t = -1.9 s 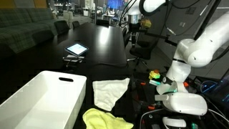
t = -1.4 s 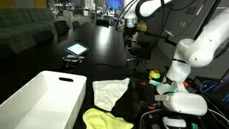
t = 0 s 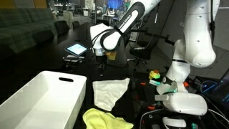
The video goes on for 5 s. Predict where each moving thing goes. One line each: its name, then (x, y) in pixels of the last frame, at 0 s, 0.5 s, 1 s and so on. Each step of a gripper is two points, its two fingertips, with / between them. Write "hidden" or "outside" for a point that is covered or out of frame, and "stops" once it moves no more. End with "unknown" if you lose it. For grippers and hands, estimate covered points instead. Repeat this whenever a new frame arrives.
white cloth: (109, 92) (109, 92) (109, 92) (109, 92) (109, 92) (109, 92) (109, 91) (109, 87) (110, 74) (113, 60) (112, 53)
gripper: (105, 70)/(103, 77) (101, 77)/(97, 83) (103, 81)/(98, 87) (102, 83)/(97, 89) (102, 84)/(95, 89) (100, 85)/(96, 88) (99, 85)/(98, 86) (102, 77)/(102, 78) (108, 61)/(108, 61) (113, 44)/(113, 45) (113, 36)/(113, 36)

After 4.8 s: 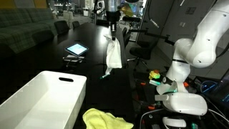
white cloth: (113, 55) (110, 49) (98, 47) (85, 47) (72, 48) (60, 58) (59, 91) (60, 109) stops
gripper: (114, 38)/(114, 39) (110, 32)/(110, 33) (101, 26)/(101, 27) (85, 24)/(85, 25) (67, 25)/(67, 26) (53, 32)/(53, 34) (50, 35)/(48, 42) (67, 35)/(67, 46) (87, 47)/(89, 55) (102, 58)/(104, 65) (106, 61)/(109, 67)

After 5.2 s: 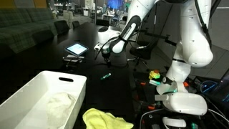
green marker: (106, 76) (106, 76) (106, 76) (106, 76) (105, 76) (104, 75) (102, 73) stops
gripper: (106, 61)/(109, 67) (102, 61)/(106, 68) (101, 67)/(106, 73) (102, 70)/(107, 76) (102, 71)/(107, 77) (101, 70)/(105, 76) (100, 69)/(104, 76) (99, 70)/(103, 76) (99, 71)/(103, 77) (99, 71)/(103, 77) (99, 68)/(102, 74)

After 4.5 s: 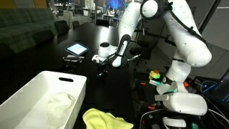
white cloth: (60, 109) (60, 109) (60, 109) (60, 109) (60, 109) (60, 109) (60, 109) (60, 109) (60, 109) (59, 110) (57, 112)
green marker: (102, 73) (102, 73) (102, 73) (102, 73) (101, 73) (100, 72) (100, 70) (99, 68) (94, 72) (91, 77) (92, 82)
gripper: (99, 70)/(103, 77) (99, 68)/(102, 74) (99, 68)/(103, 74) (99, 68)/(103, 74) (99, 70)/(101, 73) (100, 71)/(101, 72) (100, 69)/(101, 70) (99, 67)/(100, 68) (94, 70)/(95, 71) (90, 76)/(92, 78) (90, 80)/(92, 82)

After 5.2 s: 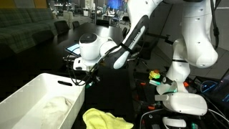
green marker: (93, 83) (98, 87) (95, 96) (93, 104) hidden hidden hidden hidden hidden hidden hidden
gripper: (92, 81)/(94, 83) (97, 85)/(99, 86) (94, 95)/(96, 96) (90, 103)/(93, 104) (90, 112)/(93, 113) (91, 124)/(95, 126) outside outside outside outside outside

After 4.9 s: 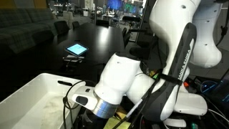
gripper: outside outside outside outside outside outside outside outside outside outside (92, 106)/(103, 123)

